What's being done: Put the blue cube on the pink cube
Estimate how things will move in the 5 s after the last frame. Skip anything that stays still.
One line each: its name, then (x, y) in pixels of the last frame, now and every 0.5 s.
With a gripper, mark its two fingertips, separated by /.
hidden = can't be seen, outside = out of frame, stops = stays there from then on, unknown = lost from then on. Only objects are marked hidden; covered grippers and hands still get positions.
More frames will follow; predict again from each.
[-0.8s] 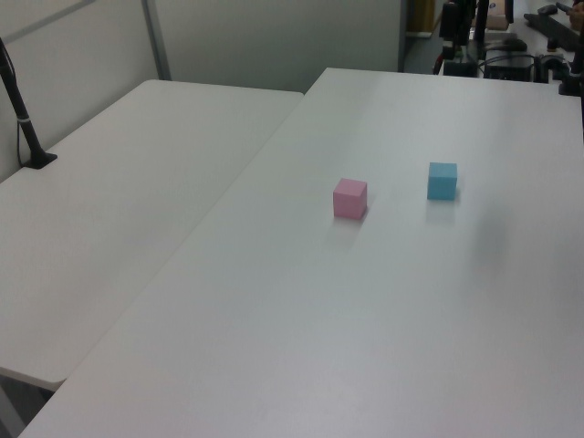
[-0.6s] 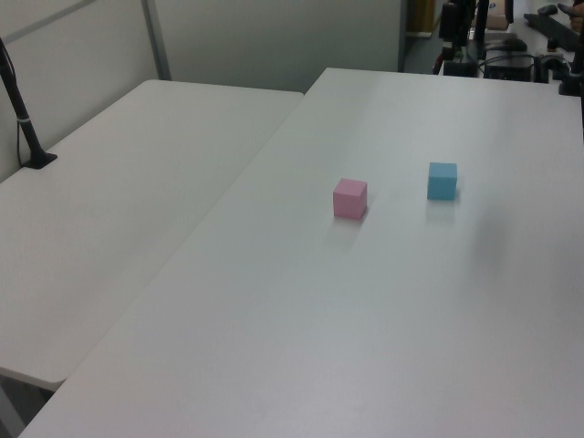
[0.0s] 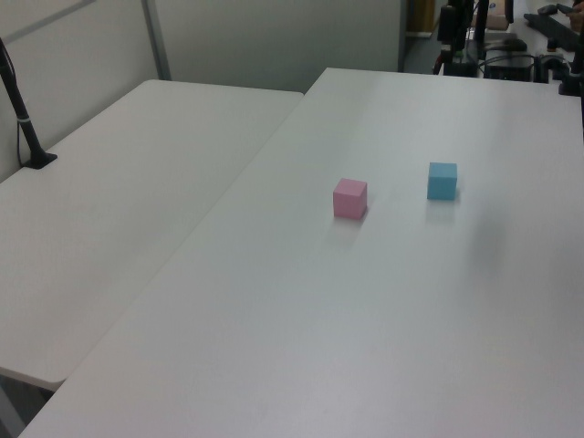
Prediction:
blue cube: (443, 181) (443, 181) (443, 181) (443, 181) (443, 181) (440, 176) (423, 142) (387, 145) (362, 164) (354, 172) (349, 176)
gripper: (459, 50)/(446, 63) (463, 55)/(459, 71) (472, 90)/(476, 108) (458, 134)/(462, 153) (455, 155)/(460, 175) (447, 179)/(450, 194) (430, 140)/(431, 151) (398, 138)/(394, 150) (371, 162)/(367, 175) (362, 168)/(356, 186) (359, 153)/(349, 174)

